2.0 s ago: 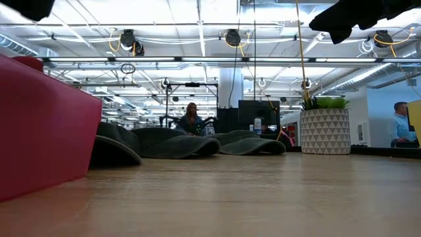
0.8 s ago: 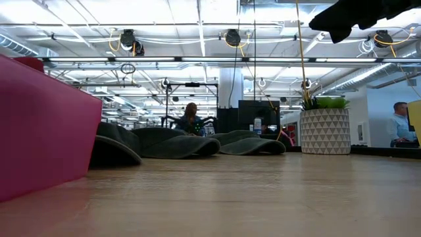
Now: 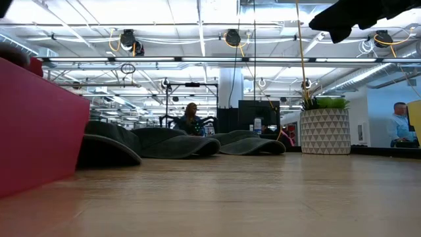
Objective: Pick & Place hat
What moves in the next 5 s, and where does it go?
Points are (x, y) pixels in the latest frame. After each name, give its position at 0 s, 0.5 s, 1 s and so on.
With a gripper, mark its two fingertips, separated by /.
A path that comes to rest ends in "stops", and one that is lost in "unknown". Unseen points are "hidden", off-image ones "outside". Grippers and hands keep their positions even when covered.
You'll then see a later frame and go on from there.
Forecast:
pink plastic bin: (38, 126) (38, 126) (39, 126) (39, 126) (39, 126) (39, 126) (32, 130) (24, 132) (23, 132) (23, 132) (19, 130)
dark gray cap: (11, 57) (12, 42) (21, 53) hidden hidden hidden hidden hidden hidden hidden hidden
robot's left gripper: outside outside outside outside outside outside outside outside outside (67, 59)/(69, 55) (48, 114)/(51, 116)
robot's right gripper: (311, 23)/(309, 25) (311, 23)/(309, 25) (311, 24)/(309, 26) (315, 30)/(313, 32) (321, 25)/(319, 28) stops

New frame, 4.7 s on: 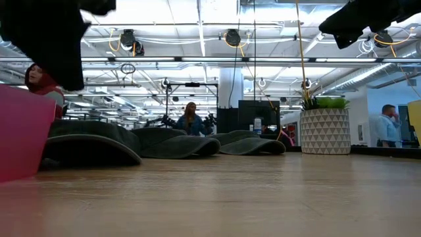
pink plastic bin: (23, 132) (16, 128) (7, 106) stops
dark gray cap: (71, 144) (71, 144) (71, 144) (71, 144) (71, 144) (72, 142) (84, 127) (96, 112) (163, 59) (203, 96) (209, 121)
robot's left gripper: (74, 91)/(78, 91) (25, 112)/(26, 113) outside (82, 65)/(86, 64) (99, 80)/(101, 79) (69, 116)/(67, 116) (59, 141)/(58, 142) (83, 114)/(83, 114) (153, 40)/(153, 40) (190, 75)/(190, 75) (197, 90)/(197, 89)
robot's right gripper: (322, 26)/(319, 29) (322, 26)/(319, 29) (322, 26)/(319, 29) (322, 26)/(319, 29) (332, 20)/(328, 23) (332, 20)/(328, 23) (332, 20)/(328, 23) (332, 20)/(328, 23) (332, 20)/(328, 23) (332, 20)/(328, 23) (334, 36)/(330, 39)

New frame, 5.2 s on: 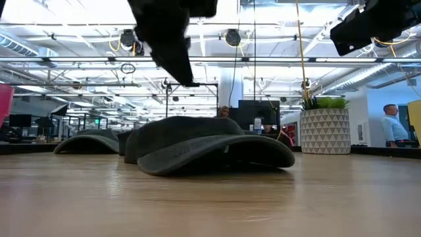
pink plastic bin: (5, 103) (5, 103) (5, 103) (10, 114) (14, 125) (16, 129) (15, 128) (12, 124) (10, 121) stops
robot's left gripper: (194, 85)/(193, 80) outside outside outside outside outside (96, 25)/(96, 25) (53, 115)/(52, 114) (22, 115)/(21, 115) (141, 68)/(141, 66) (168, 68)/(168, 67)
robot's right gripper: (334, 36)/(330, 38) (335, 32)/(331, 35) (333, 27)/(329, 30) (333, 26)/(329, 29) (334, 26)/(329, 29) (334, 26)/(329, 29) (334, 26)/(329, 29) (334, 27)/(330, 29) (334, 27)/(330, 30) (330, 16)/(326, 19) (277, 11)/(275, 14)

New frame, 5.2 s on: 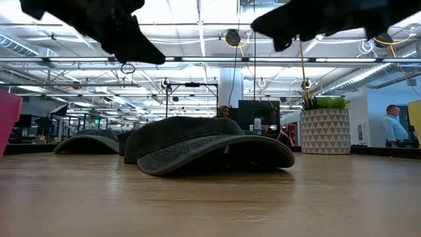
dark gray cap: (208, 145) (208, 145) (208, 145) (208, 145) (209, 145) (210, 145) (219, 132) (268, 88) (324, 65) (345, 59) (349, 54)
robot's left gripper: (168, 61)/(168, 60) (163, 43)/(163, 41) (163, 25)/(163, 22) (161, 17)/(161, 14) (161, 15)/(160, 13) (160, 16)/(159, 13) (160, 18)/(160, 15) (161, 16)/(160, 13) (161, 16)/(161, 14) (162, 24)/(163, 22) (163, 26)/(163, 24)
robot's right gripper: (254, 24)/(252, 26) (215, 52)/(211, 56) (200, 102)/(196, 107) (205, 112)/(202, 117) (213, 122)/(209, 125) (218, 129)/(216, 130) (217, 122)/(217, 122) (263, 67)/(263, 67) (320, 51)/(320, 51) (324, 38)/(324, 38) (331, 35)/(331, 36)

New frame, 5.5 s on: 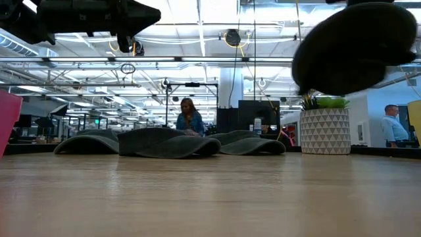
dark gray cap: (353, 49) (378, 49) (359, 29) (318, 2) (322, 6) (352, 15) (385, 25) (406, 37) hidden hidden (410, 89)
yellow plastic bin: (416, 120) (416, 120) (416, 120) (416, 120) (416, 120) (416, 120) (416, 120) (416, 120) (416, 120) (416, 120) (402, 134)
robot's left gripper: (162, 14)/(162, 11) (160, 5)/(160, 3) (160, 9)/(160, 7) (160, 9)/(160, 6) (161, 5)/(160, 2) (161, 5)/(160, 2) (161, 5)/(160, 2) (159, 3)/outside outside stops
robot's right gripper: (340, 38)/(340, 38) (385, 28)/(386, 28) outside outside outside outside outside outside outside outside outside

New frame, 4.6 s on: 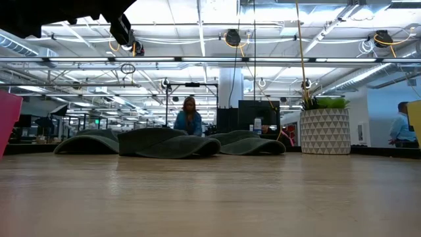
yellow plastic bin: (416, 120) (398, 137) (398, 137) (398, 137) (398, 137) (398, 137) (399, 137) (402, 137) (403, 137) (403, 137) (417, 117)

